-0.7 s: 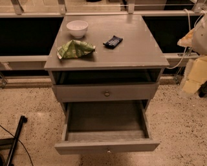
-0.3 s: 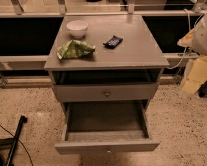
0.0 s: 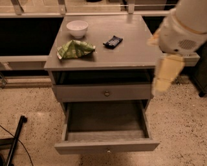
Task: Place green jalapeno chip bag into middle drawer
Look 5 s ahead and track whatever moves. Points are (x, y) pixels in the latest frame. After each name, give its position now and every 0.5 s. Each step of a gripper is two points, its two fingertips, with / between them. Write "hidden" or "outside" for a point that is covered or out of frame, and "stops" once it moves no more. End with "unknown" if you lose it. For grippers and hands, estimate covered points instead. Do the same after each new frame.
green jalapeno chip bag: (75, 50) (75, 50) (75, 50) (75, 50) (75, 50) (75, 50) (74, 50) (73, 51) (71, 51) (71, 66) (83, 86)
robot gripper with yellow fingers: (157, 94)/(148, 43) (140, 94)/(125, 39) (124, 84)/(108, 31) (107, 68)/(96, 21) (92, 59)/(87, 18) (78, 55)/(80, 26) (76, 52)/(78, 40) (77, 49)/(79, 44) (79, 48)/(80, 43) (81, 62)/(81, 56) (89, 81)/(88, 77)

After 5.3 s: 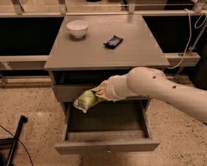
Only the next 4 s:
green jalapeno chip bag: (90, 100) (91, 101) (91, 102) (96, 118) (101, 126) (106, 126) (108, 122) (110, 120) (111, 123)
robot gripper with yellow fingers: (95, 94)/(93, 90) (96, 100)/(95, 95) (96, 102)/(96, 96) (101, 116)/(100, 111) (106, 124)/(106, 120) (111, 126)/(111, 122) (113, 121)/(114, 117) (115, 118)/(117, 115) (114, 120)/(117, 115)

